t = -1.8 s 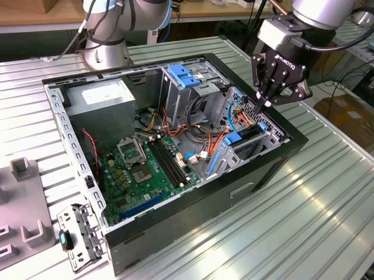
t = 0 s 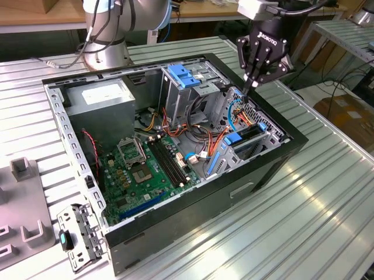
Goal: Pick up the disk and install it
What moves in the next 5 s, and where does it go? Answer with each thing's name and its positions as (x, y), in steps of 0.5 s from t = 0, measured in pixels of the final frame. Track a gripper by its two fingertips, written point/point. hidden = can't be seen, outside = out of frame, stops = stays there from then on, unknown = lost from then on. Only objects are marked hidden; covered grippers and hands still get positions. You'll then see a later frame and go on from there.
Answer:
blue SATA cable: (235, 109) (235, 111) (235, 112) (235, 114) (235, 114) (235, 114) (235, 114) (236, 116) stops
gripper: (249, 93)/(249, 94) (245, 94)/(247, 96) (243, 97)/(247, 100) (243, 100)/(245, 102) (242, 102)/(246, 105) (243, 104)/(245, 105) (243, 104)/(245, 105) (244, 106)/(246, 108) (248, 113)/(250, 114) (250, 116)/(253, 118) (249, 117)/(251, 118)

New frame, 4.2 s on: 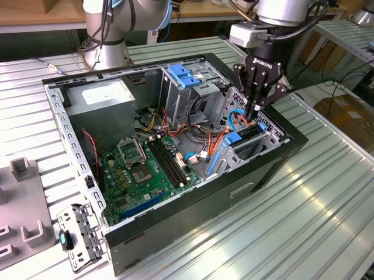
gripper: (250, 115)/(252, 117) (250, 116)/(252, 118) (249, 118)/(252, 119) (249, 119)/(251, 120) (245, 115)/(247, 117) (240, 110)/(242, 112) (242, 109)/(244, 111) (242, 111)/(244, 113) (245, 115)/(247, 117) stops

